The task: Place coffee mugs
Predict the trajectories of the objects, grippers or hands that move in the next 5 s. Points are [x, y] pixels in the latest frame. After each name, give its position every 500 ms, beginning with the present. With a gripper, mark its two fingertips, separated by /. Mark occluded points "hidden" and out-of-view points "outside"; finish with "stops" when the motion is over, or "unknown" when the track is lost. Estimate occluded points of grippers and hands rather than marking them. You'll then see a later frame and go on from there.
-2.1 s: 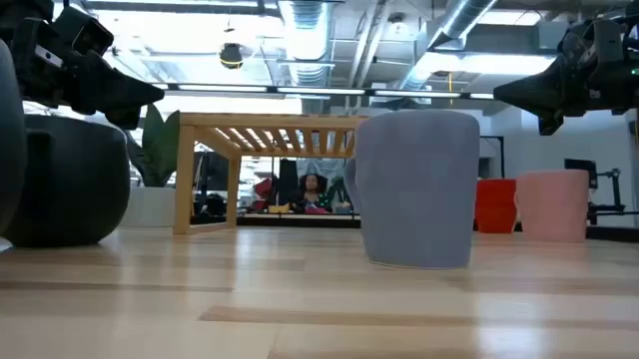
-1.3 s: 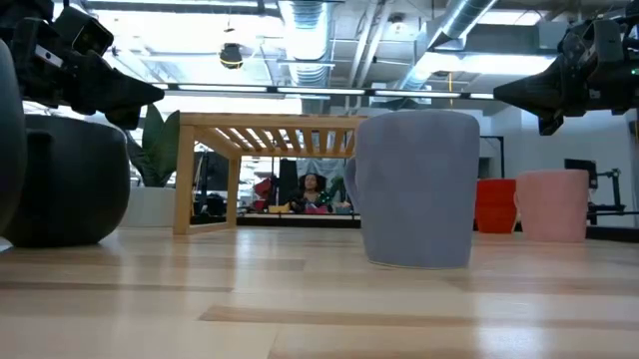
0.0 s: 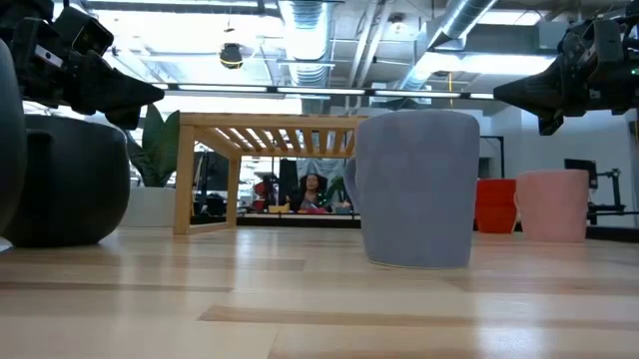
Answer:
robot's right gripper: [495, 98]/[494, 99] [495, 98]/[494, 99] [495, 98]/[494, 99] [495, 98]/[494, 99] [495, 98]/[494, 99] [495, 97]/[494, 99] [525, 18]/[523, 22] [459, 68]/[472, 86] [472, 147]/[498, 155] [472, 176]/[496, 181] [469, 189]/[493, 193]

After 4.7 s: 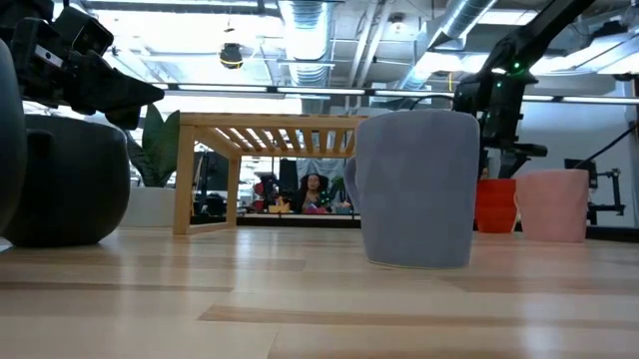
red mug: [497, 205] [497, 205] [502, 194] [482, 130] [434, 68] [421, 82] [417, 87] stops
robot's right gripper: [472, 184]/[496, 188] [469, 193]/[493, 197] [481, 194]/[488, 195] [472, 117]/[474, 117] [407, 37]/[408, 39] [411, 74]/[411, 75] [407, 79]/[408, 80] [396, 76]/[401, 80] [391, 64]/[401, 72] [402, 10]/[412, 25] outside/[441, 15]

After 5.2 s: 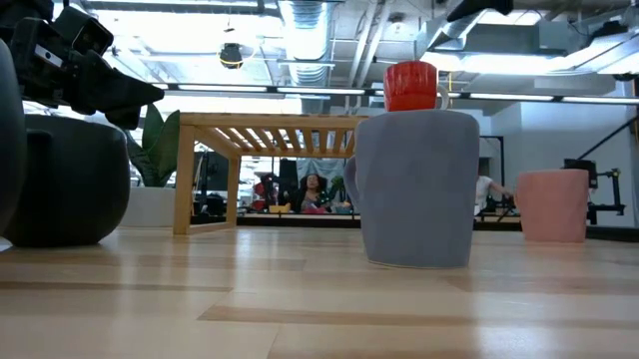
pink mug: [552, 205] [552, 205] [552, 205] [552, 205] [552, 205] [552, 205] [550, 205] [534, 195] [509, 151] [484, 106] [441, 81]
robot's right gripper: [438, 2]/[448, 21] [441, 24]/[457, 36] [468, 52]/[485, 63] [538, 102]/[564, 105] [541, 141]/[568, 142] [549, 171]/[578, 171] [547, 187]/[567, 186] [558, 172]/[560, 172] [549, 139]/[551, 139] [527, 96]/[529, 96] [448, 67]/[450, 68]

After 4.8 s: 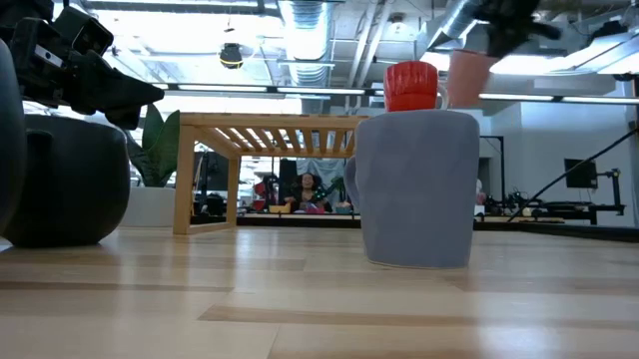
pink mug: [469, 79] [399, 85] [409, 96] [408, 96] [405, 96] stops
robot's right gripper: [484, 68]/[486, 69] [414, 78]/[415, 78] [418, 99]/[420, 100] [420, 100]/[421, 101] [412, 97]/[415, 98] [410, 97]/[414, 98] [410, 96]/[414, 98] [406, 95]/[417, 100] [407, 85]/[421, 92] [433, 35]/[442, 45] [476, 46]/[483, 63]

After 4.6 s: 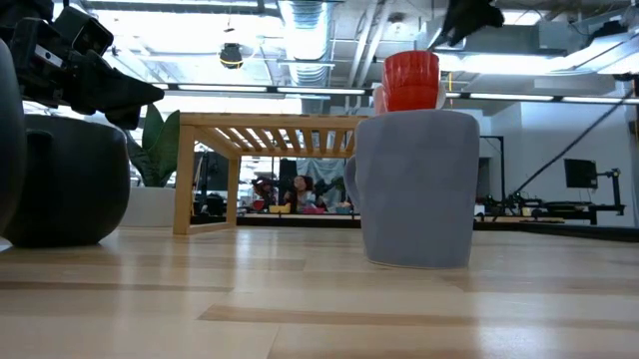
black rounded mug: [60, 182] [60, 182] [60, 182] [60, 182] [60, 182] [60, 182] [46, 174] [22, 161] [80, 66] [229, 40] [289, 62]
robot's left gripper: [162, 96]/[162, 96] [162, 96]/[162, 96] [166, 57]/[166, 57] [168, 18]/[166, 11] [106, 66]/[91, 26] [104, 134]/[93, 119] [80, 172]/[61, 168] [49, 179]/[46, 179] [105, 101]/[105, 101] [240, 53]/[240, 53] [301, 97]/[301, 97]
robot's right gripper: [442, 36]/[451, 46] [472, 32]/[477, 53] [467, 0]/[467, 26] outside/[461, 8] outside/[461, 9] outside/[461, 9] outside/[462, 11] outside/[462, 13] outside/[462, 12] outside/[461, 14] [449, 4]/[450, 29]

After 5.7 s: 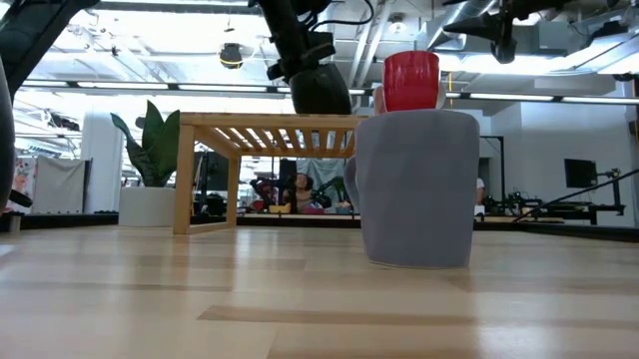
black rounded mug: [321, 92] [323, 96] [335, 96] [342, 96] [346, 97] stops
robot's left gripper: [311, 103]/[311, 103] [315, 112]/[316, 112] [326, 112]/[327, 112] [327, 109]/[334, 109] [334, 90]/[343, 87] [336, 53]/[343, 43] outside outside outside outside outside
robot's right gripper: [443, 2]/[443, 28] outside/[443, 26] outside/[443, 24] outside/[443, 24] outside/[443, 24] outside/[443, 23] outside/[442, 19] outside/[440, 5] outside stops

